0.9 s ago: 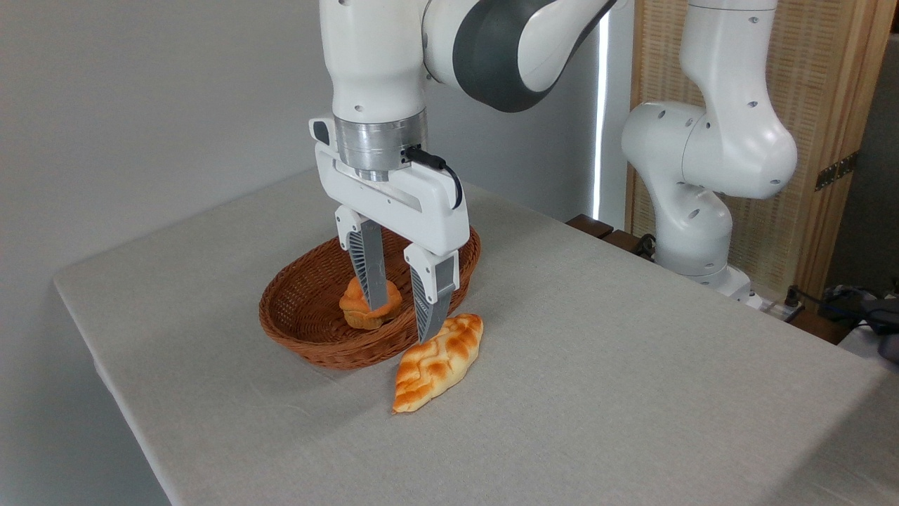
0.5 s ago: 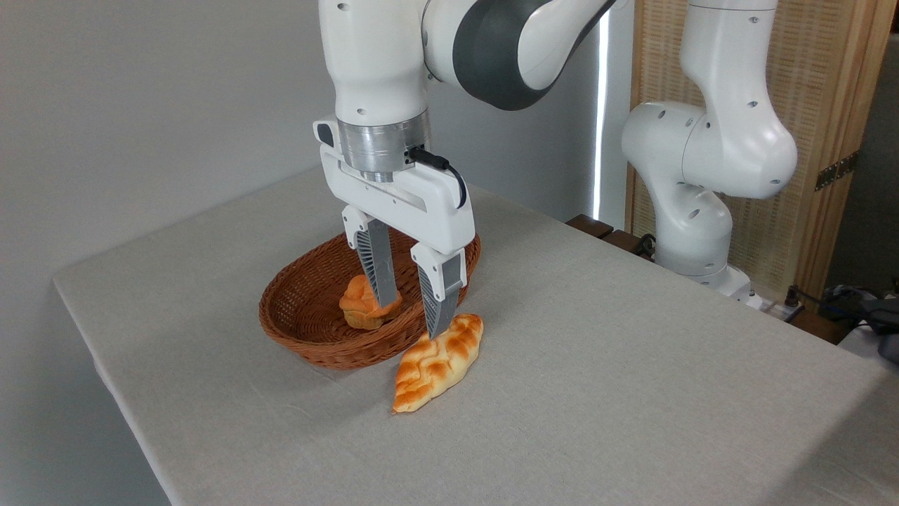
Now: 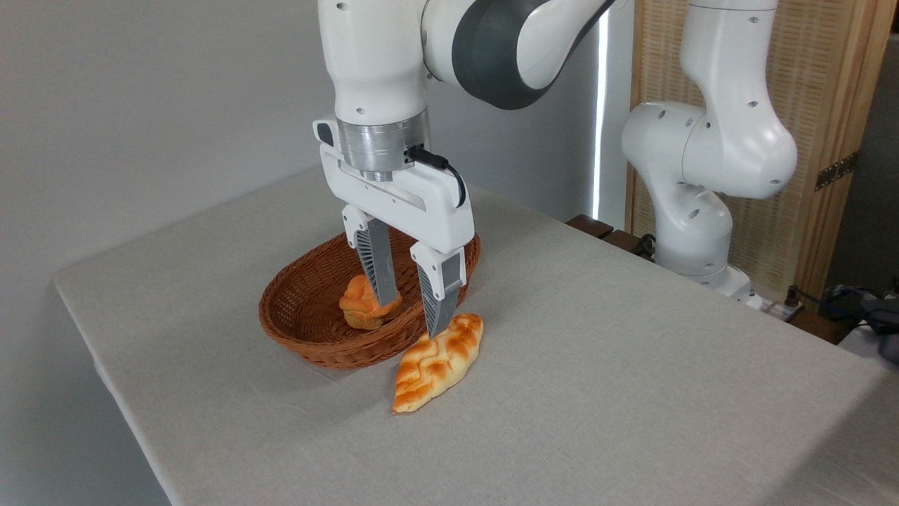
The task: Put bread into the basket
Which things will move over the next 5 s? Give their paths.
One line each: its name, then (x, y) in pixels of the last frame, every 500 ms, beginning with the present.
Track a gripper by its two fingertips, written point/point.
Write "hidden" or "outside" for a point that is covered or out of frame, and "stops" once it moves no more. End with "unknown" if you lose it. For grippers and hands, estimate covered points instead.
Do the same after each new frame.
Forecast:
long braided bread: (438, 363) (438, 363) (438, 363) (438, 363) (437, 363) (436, 364) (434, 365) (434, 367) (440, 370) (445, 350) (416, 310)
robot gripper: (384, 306)/(433, 339) (374, 339)/(426, 373) (386, 370)/(441, 401) (374, 368)/(434, 398) (378, 369)/(435, 398) (388, 375)/(440, 400) (396, 378)/(441, 401) (399, 377)/(437, 399) (406, 379)/(438, 399) (409, 358)/(441, 378) (377, 314)/(408, 337)

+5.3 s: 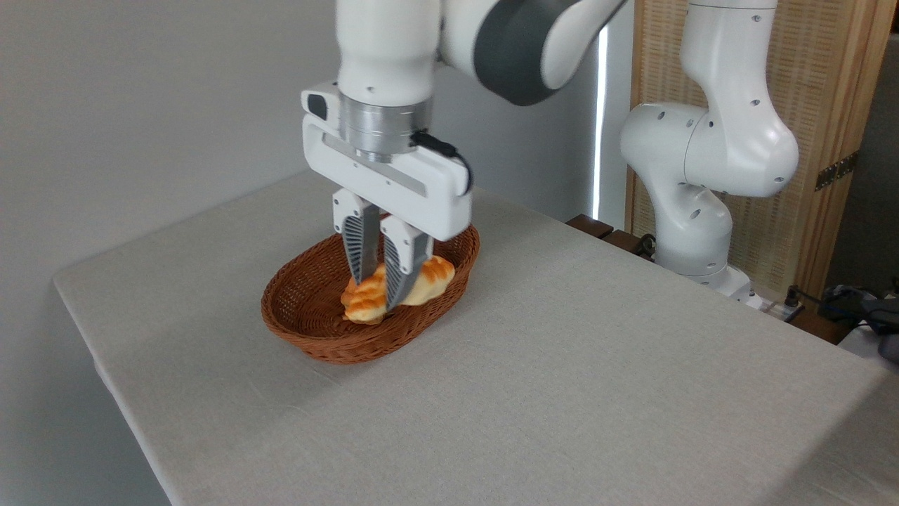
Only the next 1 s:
robot gripper: (358, 287)/(388, 312) (336, 263)/(372, 291) (337, 270)/(379, 301)

